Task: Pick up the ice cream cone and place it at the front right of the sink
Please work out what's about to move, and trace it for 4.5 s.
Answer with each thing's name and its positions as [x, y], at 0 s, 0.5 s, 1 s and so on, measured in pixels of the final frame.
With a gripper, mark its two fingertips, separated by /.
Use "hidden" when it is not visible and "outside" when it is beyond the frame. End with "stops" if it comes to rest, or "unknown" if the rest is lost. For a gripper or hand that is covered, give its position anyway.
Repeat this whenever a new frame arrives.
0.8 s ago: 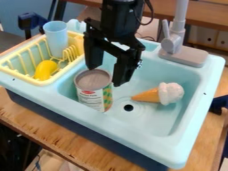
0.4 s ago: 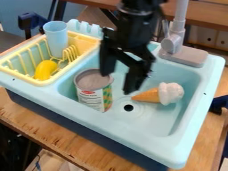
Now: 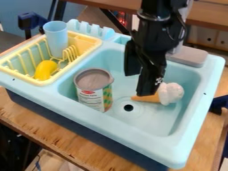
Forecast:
toy ice cream cone: [162, 94] [162, 94] [162, 94] [163, 95] [161, 94] [156, 90] [150, 87] [154, 94] [157, 100] [160, 107]
black robot gripper: [133, 75]/[145, 95] [145, 82]/[151, 101] [151, 85]/[154, 103] [151, 88]/[154, 104] [149, 92]/[155, 105] [142, 91]/[150, 103] [135, 91]/[146, 101] [138, 97]/[154, 107] [142, 102]/[162, 113] [145, 108]/[170, 118]

